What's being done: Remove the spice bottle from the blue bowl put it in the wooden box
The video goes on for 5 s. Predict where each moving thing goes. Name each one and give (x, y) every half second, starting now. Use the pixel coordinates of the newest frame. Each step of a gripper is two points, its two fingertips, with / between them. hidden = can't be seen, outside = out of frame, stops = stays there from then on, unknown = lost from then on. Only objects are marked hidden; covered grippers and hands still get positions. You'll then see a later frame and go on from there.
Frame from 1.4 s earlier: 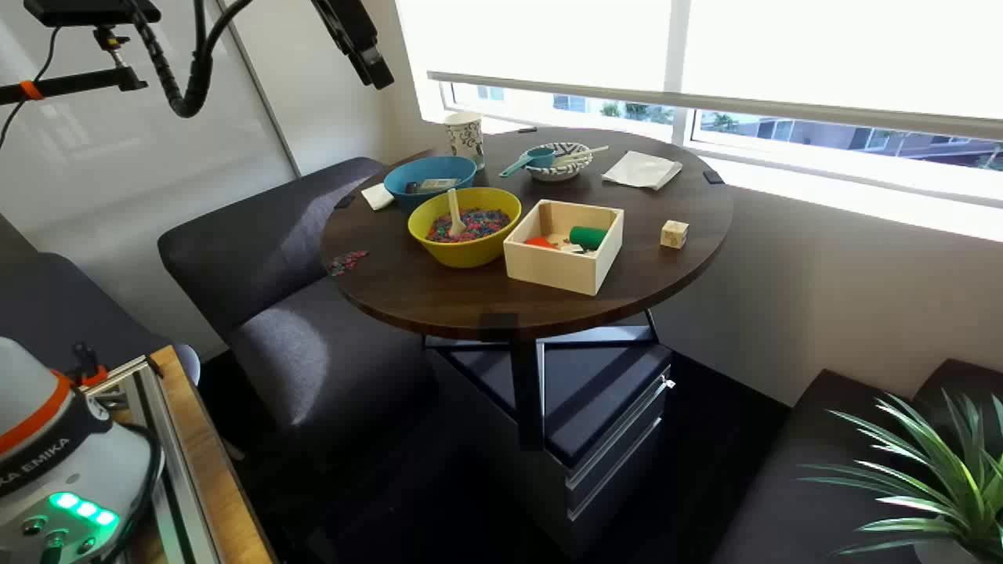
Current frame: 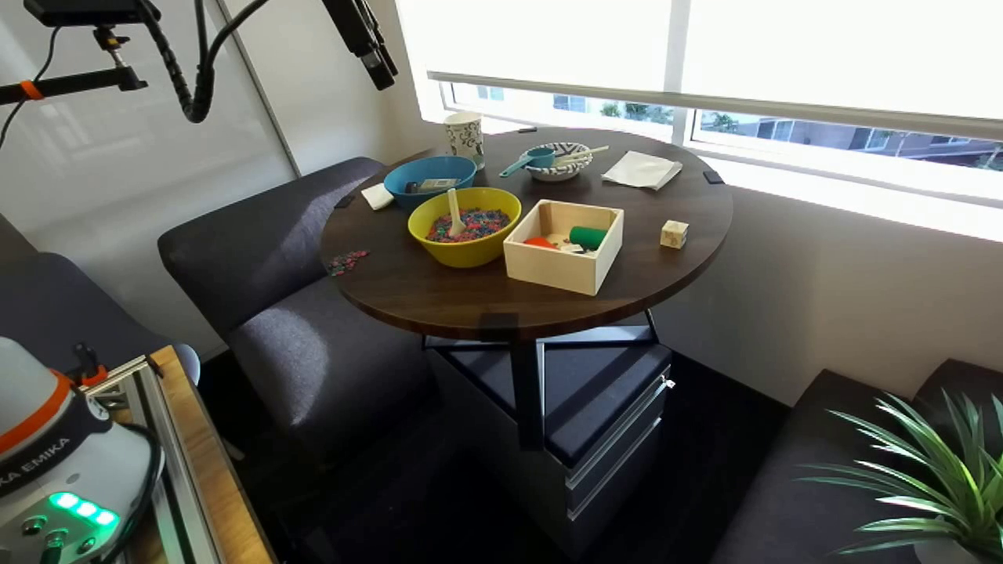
gripper: (389, 87)/(392, 78) (390, 92)/(398, 82) (356, 112)/(385, 106) (348, 114)/(375, 109) (387, 128)/(391, 109) (391, 130)/(394, 110) (393, 133)/(395, 112) (401, 129)/(402, 106) (413, 162)/(417, 139) (424, 174)/(429, 155) (428, 185)/(433, 169)

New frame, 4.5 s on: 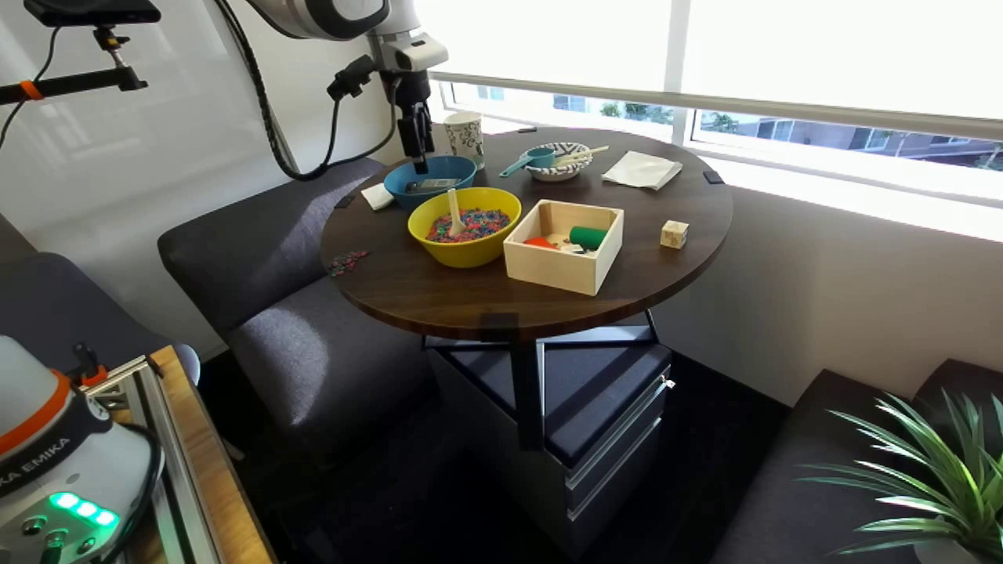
glass spice bottle: (433, 188) (433, 188) (433, 188) (434, 179) (433, 144) (465, 101) (487, 110) (529, 127) (538, 174) (551, 217) (557, 226)
gripper: (423, 173)/(428, 154) (428, 184)/(433, 168) (433, 199)/(439, 184) (442, 197)/(444, 187) (442, 151)/(444, 140) (469, 109)/(477, 95) (491, 121)/(504, 106) (525, 138)/(545, 120) (538, 192)/(554, 174) (552, 229)/(566, 211) (563, 242)/(581, 220)

